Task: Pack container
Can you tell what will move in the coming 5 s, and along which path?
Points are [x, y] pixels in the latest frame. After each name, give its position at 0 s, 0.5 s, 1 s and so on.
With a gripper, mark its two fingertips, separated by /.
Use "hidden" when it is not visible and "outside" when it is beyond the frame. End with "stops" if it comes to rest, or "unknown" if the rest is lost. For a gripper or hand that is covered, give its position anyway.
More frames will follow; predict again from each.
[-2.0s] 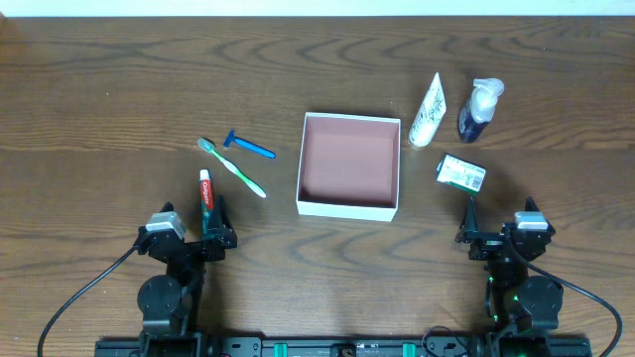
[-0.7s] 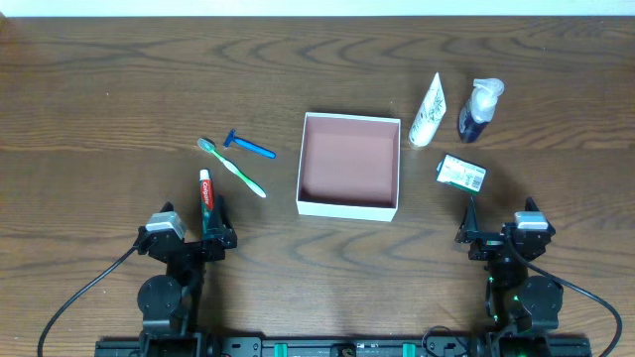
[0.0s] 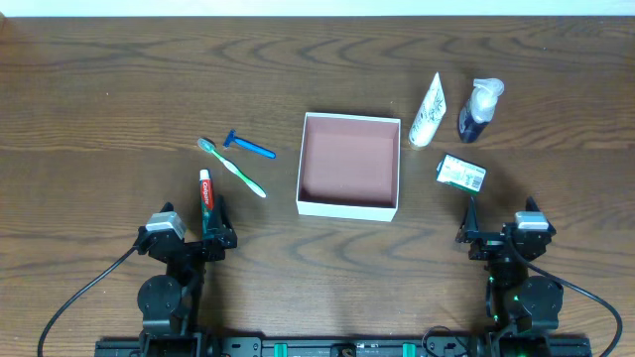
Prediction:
white lotion tube: [428, 114] [428, 114] [428, 114] [428, 114] [428, 114] [428, 114] [430, 107] [434, 99] [444, 86] [379, 111] [334, 128]
robot's right gripper: [472, 198]/[526, 199] [458, 201]/[512, 194] [457, 178]/[514, 163] [421, 118]/[470, 103] [432, 106]/[477, 93] [426, 105]/[463, 96] [440, 95]/[445, 94] [436, 94]/[437, 93] [479, 77]/[479, 77] [401, 99]/[401, 99] [347, 109]/[347, 109]

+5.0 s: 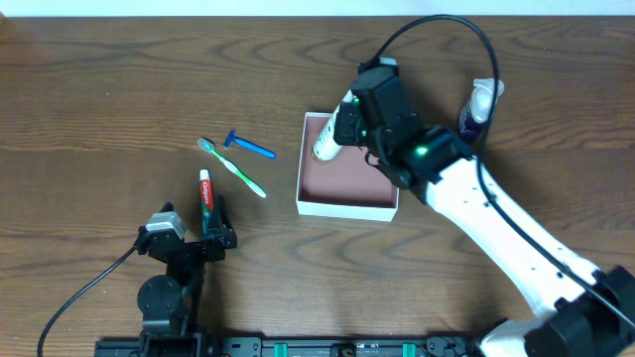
white lotion tube: [334, 128] [321, 121] [317, 119] stops
robot's right gripper: [347, 109]/[347, 109] [331, 106]/[331, 106] [321, 104]/[326, 105] [301, 104]/[327, 107] [300, 104]/[330, 106] [432, 97]/[474, 108] [484, 108]/[525, 119] [478, 97]/[518, 97] [470, 97]/[505, 93] [470, 90]/[498, 86] [474, 88]/[495, 85]

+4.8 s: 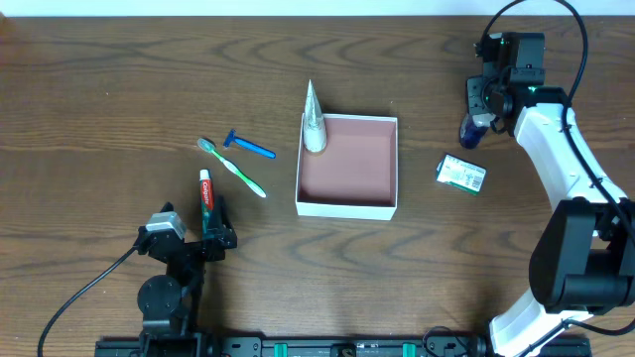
blue pump bottle: [478, 118] [477, 119] [468, 116] [420, 105] [374, 119] [349, 132] [341, 137] [335, 139] [333, 145] [329, 145] [330, 139]
robot's right gripper: [474, 89]/[495, 86] [473, 87]/[494, 85] [466, 77]/[487, 75] [421, 64]/[443, 60] [376, 76]/[397, 73] [337, 90]/[358, 85] [332, 93]/[352, 86] [321, 100]/[340, 92] [321, 106]/[339, 98] [312, 112]/[332, 102] [312, 110]/[336, 98]

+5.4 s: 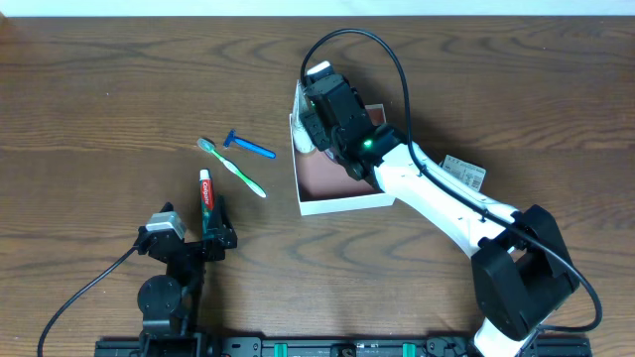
robot's right gripper: [311, 113]/[340, 99] [311, 114]/[342, 99] [314, 101]/[350, 87] [355, 126]/[366, 124] [358, 136]/[367, 135] [358, 142]/[368, 142] [353, 140]/[362, 140] [348, 143]/[357, 143] [346, 144]/[355, 144] [343, 146]/[352, 145] [350, 159]/[363, 158]

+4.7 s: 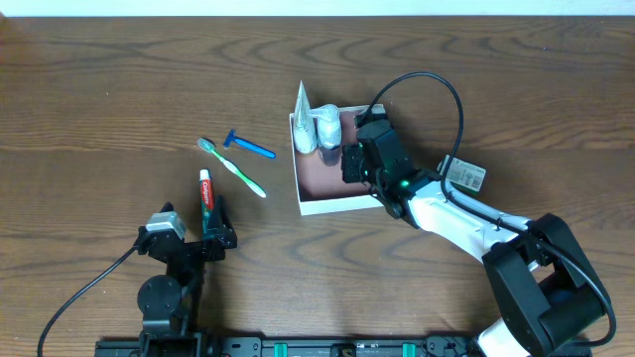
white lotion tube: [305, 121] [305, 122] [311, 125] [317, 129] stops
blue pump bottle: [328, 135] [329, 135] [335, 140] [341, 144] stops
white box with pink interior: [341, 160] [344, 160] [350, 165] [355, 169] stops
robot's right gripper: [345, 150]/[356, 149] [354, 167]/[367, 166] [358, 173]/[371, 173] [364, 175]/[376, 179] [362, 177]/[373, 184] [357, 169]/[370, 176] [355, 164]/[369, 171] [370, 166]/[387, 171] [453, 168]/[494, 182] [457, 156]/[505, 172] [440, 165]/[485, 176]

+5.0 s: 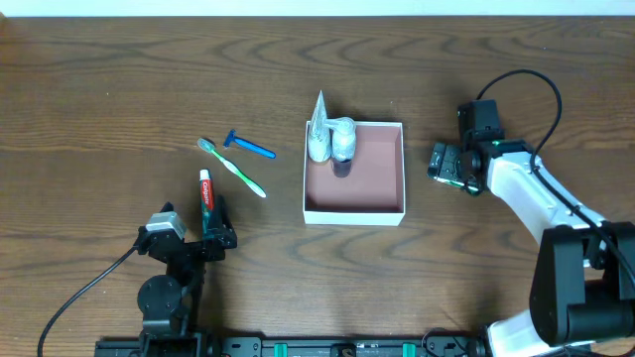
green and white soap packet: [461, 174] [461, 175] [460, 176] [459, 180] [457, 184] [456, 181] [455, 168] [430, 134] [397, 132] [386, 139] [381, 140]
robot's right gripper: [440, 165]/[485, 176] [441, 162]/[482, 172] [441, 163]/[481, 172] [439, 170]/[481, 179] [439, 180]/[480, 192] [441, 177]/[478, 188] [433, 164]/[471, 173] [424, 111]/[464, 117] [360, 126]/[400, 124] [364, 130]/[404, 131] [361, 130]/[401, 131]

